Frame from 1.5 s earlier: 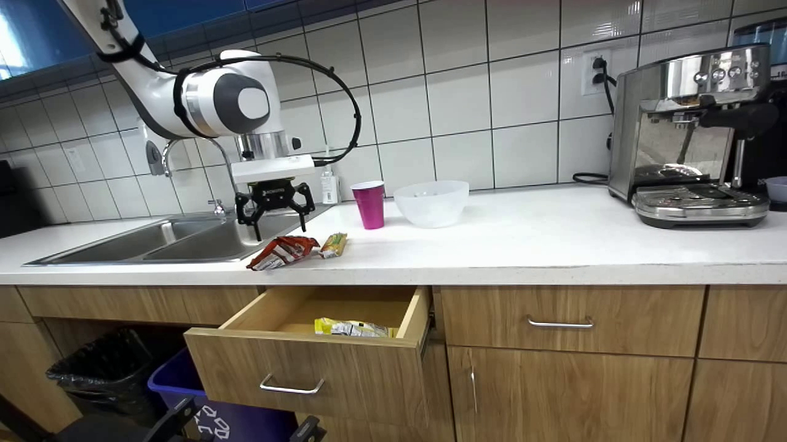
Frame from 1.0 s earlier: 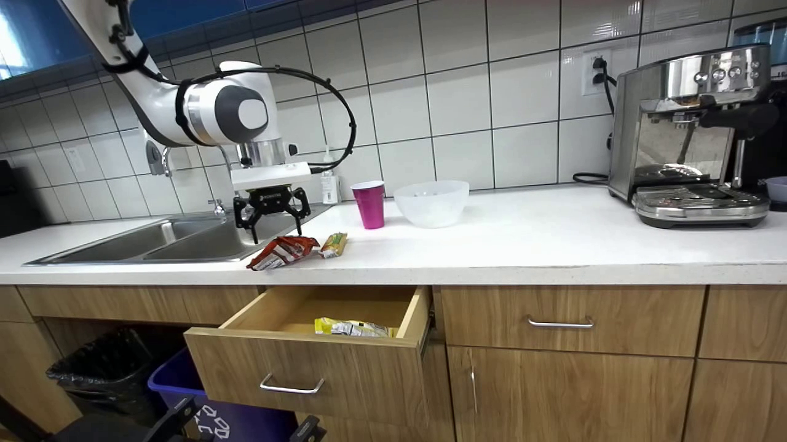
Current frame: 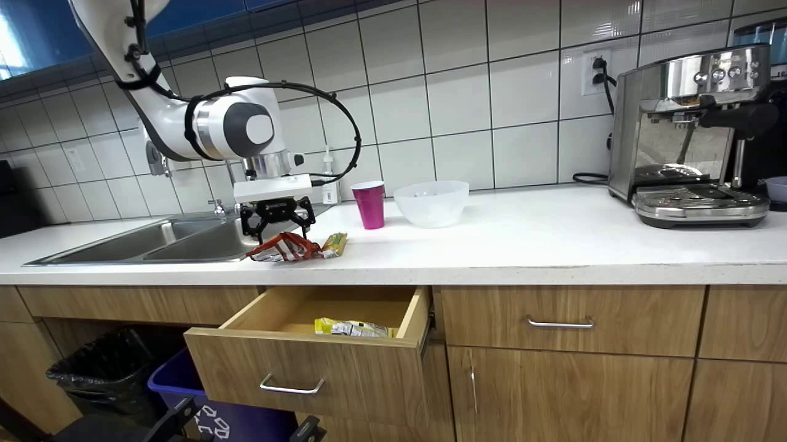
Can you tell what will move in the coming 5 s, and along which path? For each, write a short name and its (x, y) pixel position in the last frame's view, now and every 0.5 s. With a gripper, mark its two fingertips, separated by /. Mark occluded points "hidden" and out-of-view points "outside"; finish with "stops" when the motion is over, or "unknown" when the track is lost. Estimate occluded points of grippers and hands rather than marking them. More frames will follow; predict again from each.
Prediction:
red chip bag: (284, 248) (281, 254) (279, 259) (278, 268) (283, 286) (289, 303) (291, 312) stops
gripper: (304, 242)/(265, 250) (305, 243)/(265, 251) (304, 248)/(263, 256) (298, 251)/(254, 258) (299, 244)/(253, 251) (304, 241)/(258, 247) (304, 240)/(259, 246) (304, 240)/(259, 246) (298, 242)/(252, 246) (291, 246)/(243, 249) (300, 245)/(252, 248)

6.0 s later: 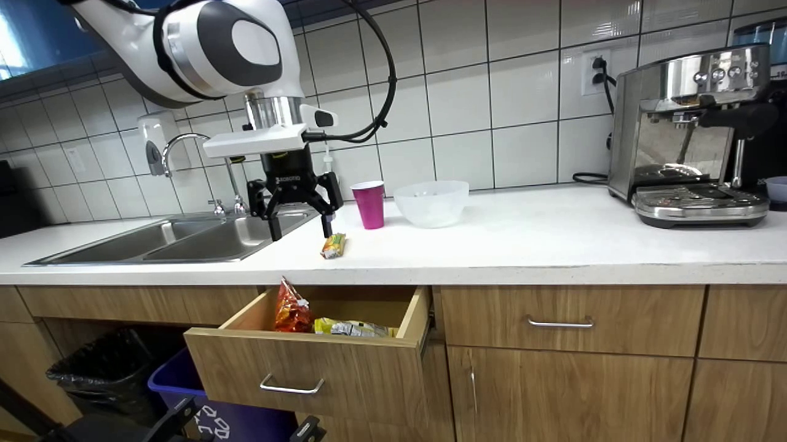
gripper: (328, 236)/(279, 240) (326, 241)/(277, 244) (316, 258)/(265, 261) (306, 281)/(251, 284) (294, 306)/(236, 307) (297, 309)/(239, 309) (298, 309)/(240, 310) (299, 323)/(241, 323) (307, 340)/(249, 342) (317, 352)/(261, 357) (320, 356)/(265, 362)

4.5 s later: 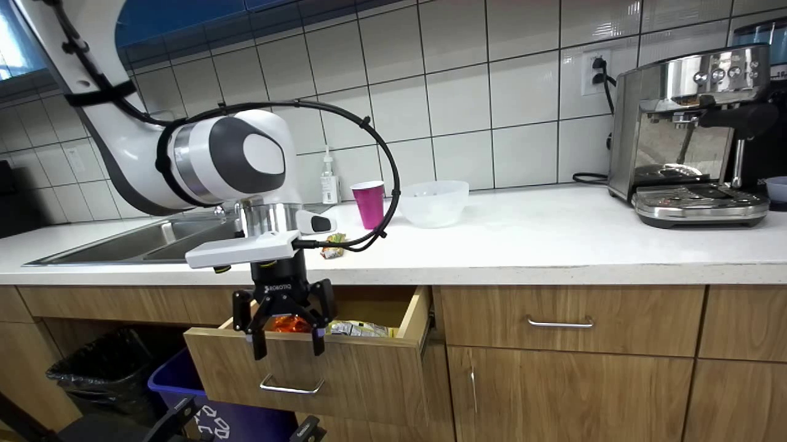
wooden drawer with metal handle: (316, 351) (317, 350) (319, 349) (320, 347) (321, 346) (322, 346) (322, 345) (323, 344) (327, 340) (332, 335) (336, 330)
gripper: (317, 353)/(262, 358) (320, 355)/(266, 361) (328, 342)/(277, 347) (331, 336)/(283, 340) (332, 333)/(284, 336) (325, 341)/(278, 343) (324, 346)/(277, 347) (328, 345)/(282, 345) (332, 339)/(288, 338) (341, 328)/(299, 328) (348, 319)/(307, 320)

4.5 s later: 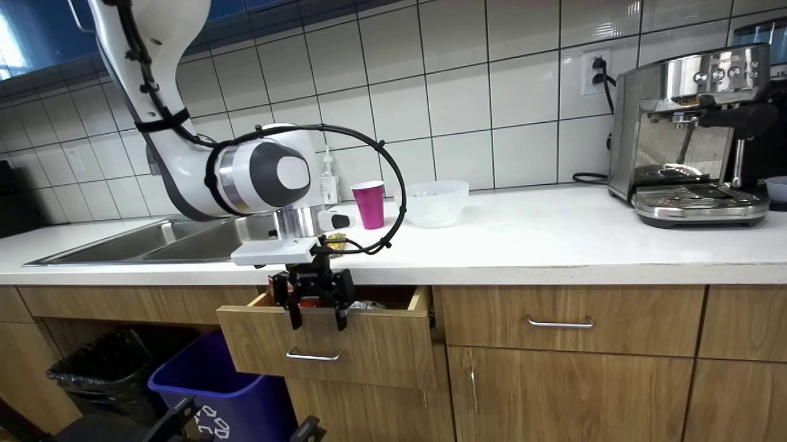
red chip bag: (295, 303) (291, 300) (286, 297) stops
wooden drawer with metal handle: (332, 335) (336, 331) (340, 326) (343, 323) stops
gripper: (341, 328)/(298, 329) (347, 320)/(306, 320) (353, 312)/(313, 313) (356, 307)/(318, 308) (359, 305)/(320, 306) (359, 305)/(321, 305) (359, 305)/(321, 305) (359, 305)/(321, 305) (341, 308)/(302, 308) (320, 307)/(277, 307) (294, 297)/(245, 298)

